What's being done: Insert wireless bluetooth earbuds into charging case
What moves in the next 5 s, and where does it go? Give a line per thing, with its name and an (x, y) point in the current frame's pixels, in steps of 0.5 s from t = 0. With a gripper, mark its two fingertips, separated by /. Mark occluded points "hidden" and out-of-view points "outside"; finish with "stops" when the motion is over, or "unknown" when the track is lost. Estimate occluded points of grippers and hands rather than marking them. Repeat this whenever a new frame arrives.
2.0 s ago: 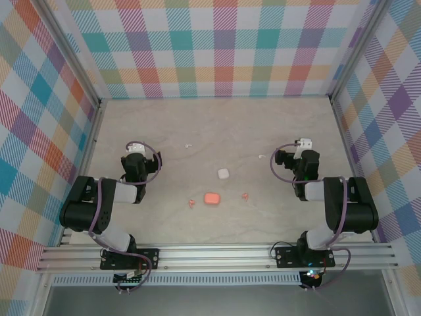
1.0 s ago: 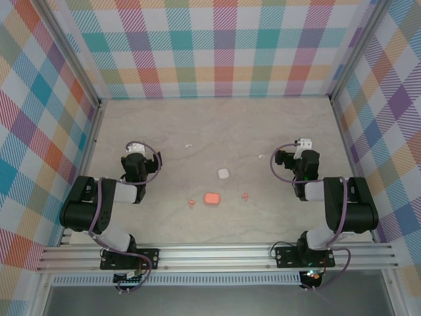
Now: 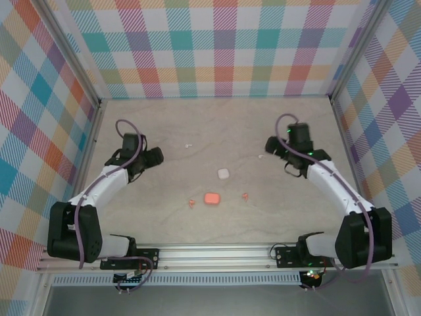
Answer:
coral pink charging case: (212, 198) (212, 198) (212, 198) (212, 198) (215, 197) (220, 184) (221, 158) (222, 158) (223, 156) stops
robot's left gripper: (141, 159)/(158, 155) (150, 186)/(169, 182) (151, 188)/(170, 186) (152, 195)/(171, 192) (159, 193)/(177, 191) (173, 182)/(186, 185) (200, 156)/(212, 167) (209, 150)/(219, 158) (221, 152)/(226, 156) (223, 153)/(225, 155) (221, 152)/(223, 153)
robot's right gripper: (273, 145)/(292, 151) (222, 191)/(241, 190) (205, 201)/(226, 199) (205, 200)/(225, 198) (210, 200)/(223, 199) (212, 180)/(226, 182) (210, 152)/(222, 157) (214, 152)/(225, 157) (218, 151)/(228, 157) (217, 150)/(229, 157) (220, 147)/(233, 158)

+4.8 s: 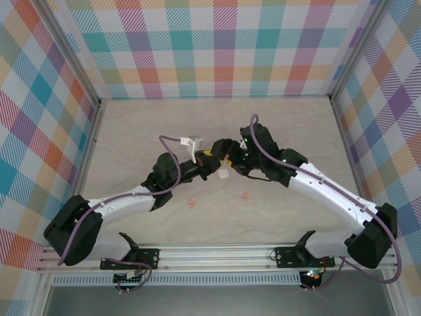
coral pink charging case: (224, 155) (225, 153) (226, 151) (218, 144) (216, 136) (215, 127) (217, 124) (219, 127) (222, 136) (224, 146) (223, 152)
robot's left gripper: (222, 152)/(224, 154) (223, 152)/(225, 153) (226, 152)/(227, 153) (219, 148)/(221, 149) (211, 134)/(212, 135) (212, 129)/(212, 130) (216, 127)/(216, 128) (217, 127)/(219, 131) (203, 140)/(210, 150) (209, 142)/(212, 151) (217, 150)/(219, 164)
robot's right gripper: (214, 150)/(229, 160) (221, 145)/(232, 158) (218, 146)/(226, 154) (232, 140)/(243, 145) (229, 135)/(233, 136) (225, 128)/(226, 128) (221, 126)/(222, 127) (222, 130)/(222, 130) (226, 138)/(227, 136) (229, 149)/(230, 146) (227, 156)/(227, 152)

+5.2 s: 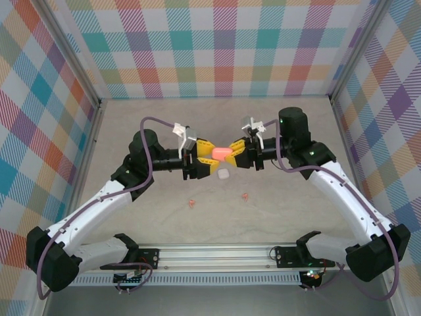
coral pink charging case: (222, 154) (222, 155) (220, 156) (220, 156) (220, 156) (219, 157) (219, 154) (219, 153) (218, 153) (214, 155) (198, 165)
robot's left gripper: (216, 149)/(219, 163) (222, 155)/(222, 160) (220, 158)/(221, 161) (219, 156)/(220, 160) (221, 158)/(221, 162) (220, 161)/(220, 164) (219, 156)/(220, 160) (219, 155)/(220, 160) (219, 155)/(220, 159) (218, 155)/(219, 159) (198, 169)/(200, 173)
robot's right gripper: (226, 157)/(227, 153) (225, 159)/(226, 155) (226, 157)/(228, 147) (226, 152)/(229, 143) (225, 145)/(230, 138) (225, 150)/(230, 148) (226, 154)/(231, 156) (224, 153)/(226, 157) (222, 152)/(224, 157) (222, 151)/(224, 157) (230, 156)/(234, 159)

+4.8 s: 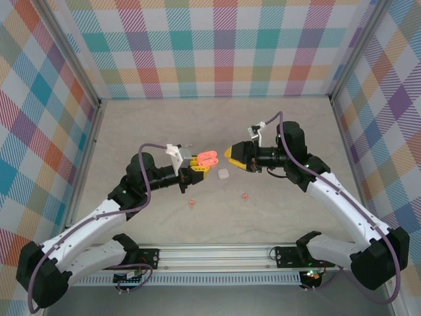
coral pink charging case: (208, 159) (182, 174) (167, 176) (159, 178) (159, 178) (159, 179) (160, 179) (160, 180) (160, 180) (170, 176) (179, 168)
coral pink earbud: (191, 203) (191, 203) (191, 203) (191, 203) (192, 203) (193, 203) (193, 202) (194, 201) (191, 195) hidden hidden
robot's left gripper: (207, 162)/(209, 166) (182, 177)/(185, 180) (166, 181)/(169, 184) (158, 183)/(161, 185) (158, 183)/(162, 185) (159, 183)/(162, 186) (159, 183)/(163, 186) (160, 184)/(163, 187) (159, 184)/(163, 187) (170, 180)/(173, 182) (179, 172)/(182, 175)
robot's right gripper: (226, 154)/(230, 158) (224, 173)/(229, 174) (198, 198)/(203, 198) (189, 200)/(196, 198) (191, 202)/(199, 199) (189, 203)/(197, 201) (190, 202)/(197, 201) (192, 201)/(196, 200) (193, 193)/(197, 192) (206, 185)/(210, 184) (210, 172)/(214, 171)

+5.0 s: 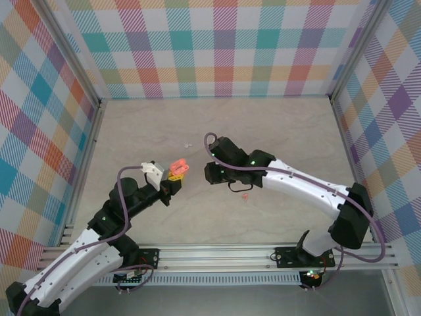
coral pink charging case: (179, 168) (187, 163) (194, 158) (202, 153) (207, 153) (209, 151) (209, 153) (207, 153) stops
robot's left gripper: (179, 172)/(182, 174) (187, 165)/(190, 168) (196, 162)/(199, 164) (203, 156)/(206, 159) (207, 156)/(210, 159) (209, 155)/(212, 158) (211, 156)/(213, 160) (208, 155)/(210, 159) stops
robot's right gripper: (210, 172)/(214, 171) (216, 165)/(220, 164) (219, 161)/(223, 160) (218, 159)/(222, 159) (216, 159)/(219, 159) (213, 158)/(216, 157) (207, 148)/(210, 147) (201, 151)/(204, 148) stops

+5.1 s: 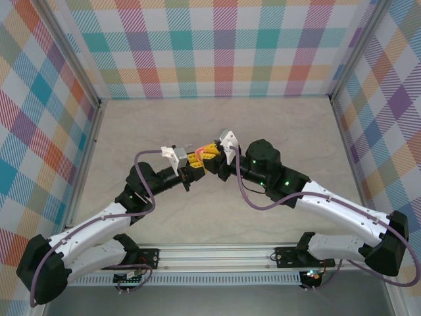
robot's right gripper: (203, 153)/(207, 148) (202, 155)/(205, 150) (202, 157)/(205, 153) (202, 159)/(207, 152) (202, 155)/(210, 148) (203, 154)/(207, 150) (199, 159)/(201, 158) (199, 160)/(201, 158) (199, 155)/(204, 150) (199, 157)/(200, 156) (211, 149)/(212, 148)

